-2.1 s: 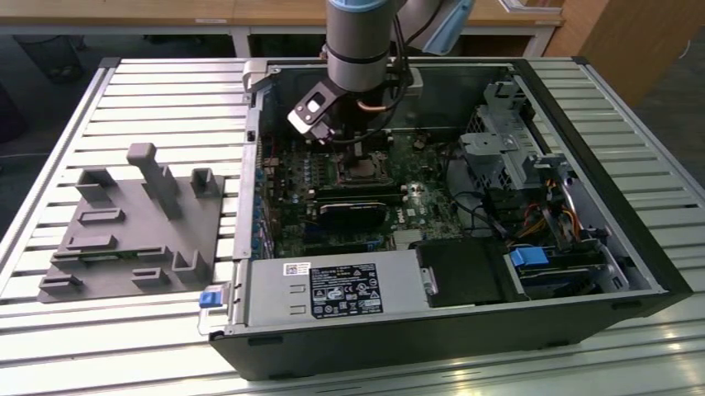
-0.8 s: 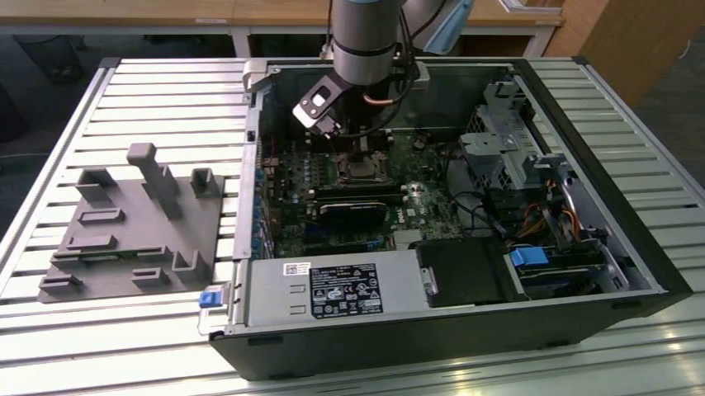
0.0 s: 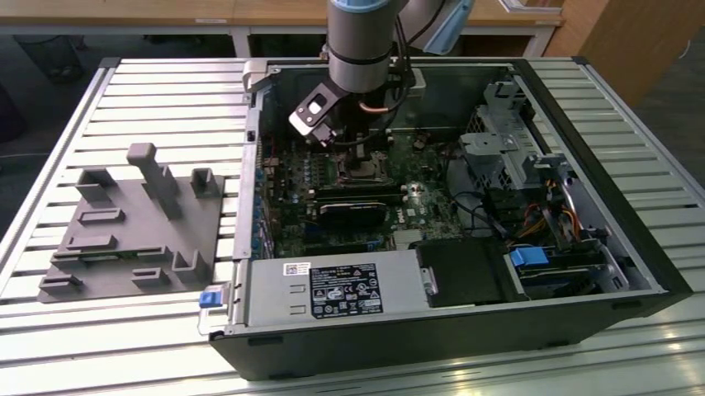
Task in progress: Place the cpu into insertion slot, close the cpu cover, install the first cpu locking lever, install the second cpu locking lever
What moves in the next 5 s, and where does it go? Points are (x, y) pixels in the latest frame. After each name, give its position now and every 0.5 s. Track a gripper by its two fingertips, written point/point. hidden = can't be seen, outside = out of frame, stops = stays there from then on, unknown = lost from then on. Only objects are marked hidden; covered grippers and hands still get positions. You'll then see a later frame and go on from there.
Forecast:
gripper: (355, 174)/(355, 173) (355, 175)/(355, 174) (359, 175)/(359, 174) (360, 171)/(360, 170) (362, 171)/(362, 170) (365, 171)/(364, 170) (365, 171)/(365, 169) (365, 170)/(365, 169) (365, 169)/(365, 168) stops

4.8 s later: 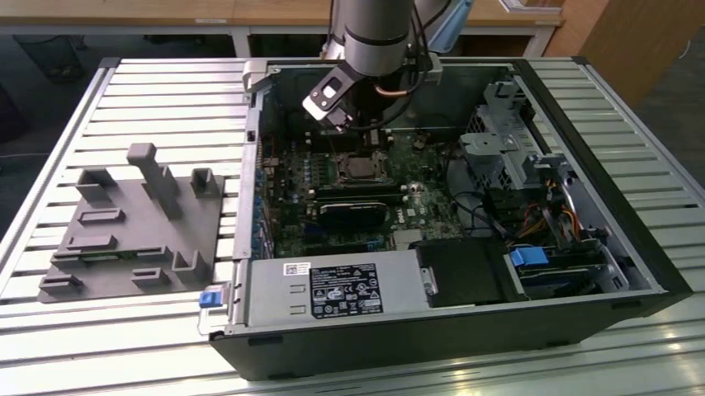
gripper: (366, 165)/(366, 164) (366, 163)/(366, 162) (366, 163)/(366, 162) (366, 162)/(366, 161) (366, 162)/(366, 161) (366, 161)/(366, 160) (366, 158)/(366, 157) (367, 156)/(366, 155) (367, 153)/(367, 152) stops

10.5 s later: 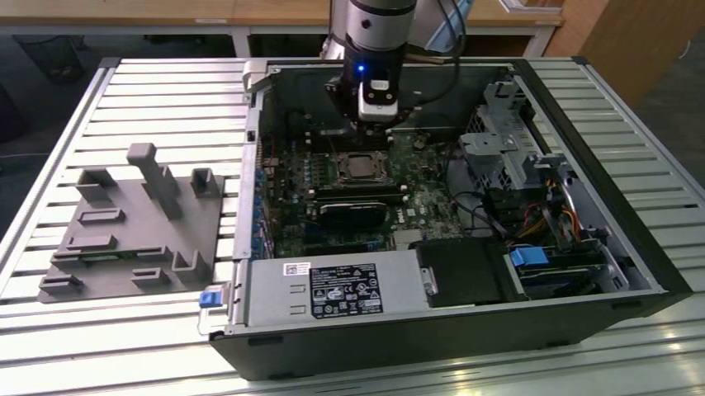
gripper: (363, 151)/(362, 151) (363, 152)/(362, 151) (364, 152)/(363, 151) (364, 152)/(363, 152) (363, 152)/(362, 152) (363, 152)/(362, 152) (363, 152)/(362, 152) (362, 152)/(361, 152) (357, 153)/(356, 153) (353, 153)/(351, 153) (346, 153)/(345, 153)

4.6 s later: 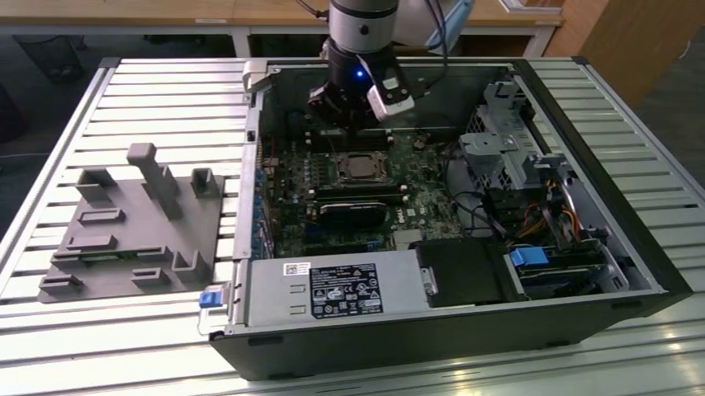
gripper: (352, 153)/(350, 153) (345, 154)/(343, 154) (338, 154)/(337, 154) (335, 154)/(333, 154) (331, 154)/(330, 154) (327, 154)/(326, 154) (324, 153)/(323, 153) (323, 151)/(321, 151) (322, 149)/(320, 148) stops

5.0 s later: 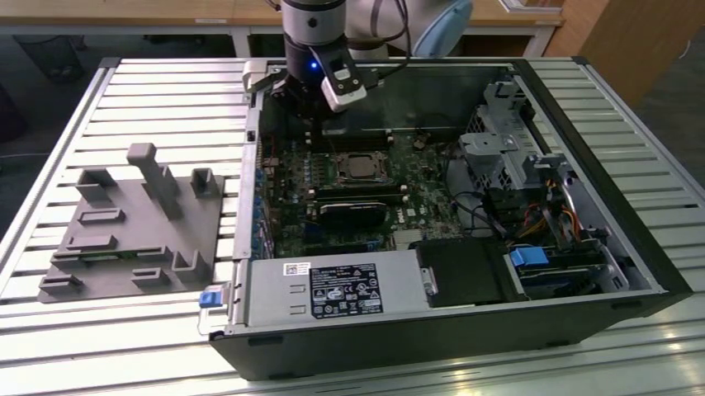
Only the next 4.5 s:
metal cpu locking lever: (332, 144) (332, 144) (335, 142) (340, 141) (346, 142) stops
gripper: (320, 144)/(319, 144) (324, 144)/(322, 144) (330, 143)/(329, 143) (340, 143)/(339, 143) (351, 142)/(350, 142) stops

